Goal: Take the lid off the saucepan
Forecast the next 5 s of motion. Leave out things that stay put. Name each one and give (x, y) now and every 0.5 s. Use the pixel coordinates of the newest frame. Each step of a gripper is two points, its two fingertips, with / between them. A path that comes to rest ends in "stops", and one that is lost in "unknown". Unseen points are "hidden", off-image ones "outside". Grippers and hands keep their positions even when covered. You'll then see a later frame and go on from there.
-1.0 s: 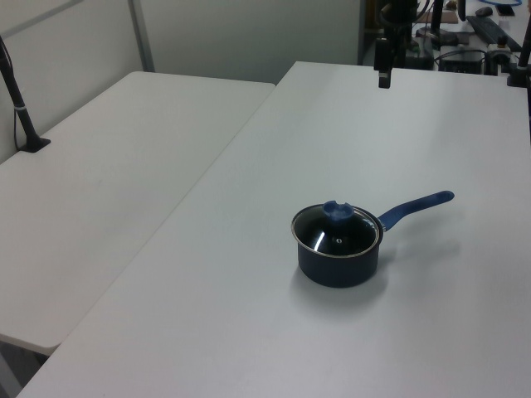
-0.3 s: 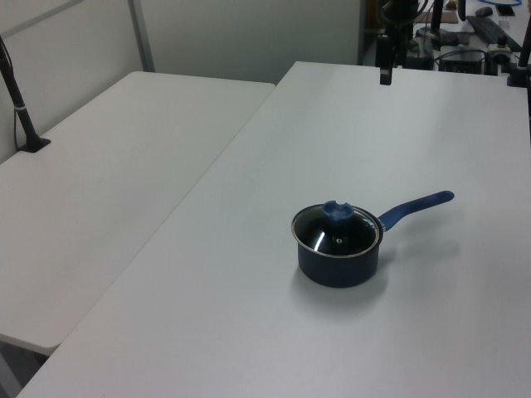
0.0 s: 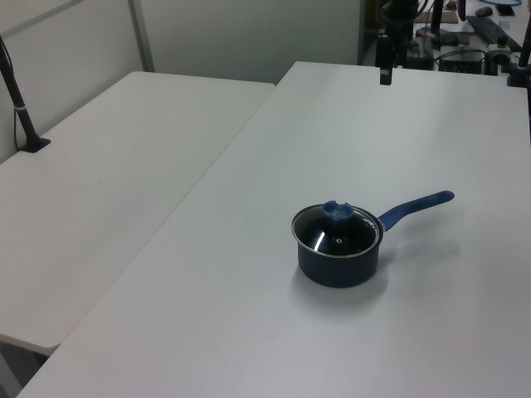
glass lid with blue knob: (337, 228) (337, 228) (337, 228) (337, 228) (337, 228) (337, 228) (336, 228) (330, 218) (324, 185) (331, 148) (343, 167)
gripper: (400, 67)/(386, 85) (391, 73)/(377, 91) (367, 106)/(357, 126) (353, 136)/(346, 158) (346, 173)/(342, 199) (338, 197)/(332, 222) (336, 208)/(333, 225) (332, 201)/(329, 218) (328, 169)/(323, 184) (336, 124)/(329, 136) (349, 150)/(343, 162)

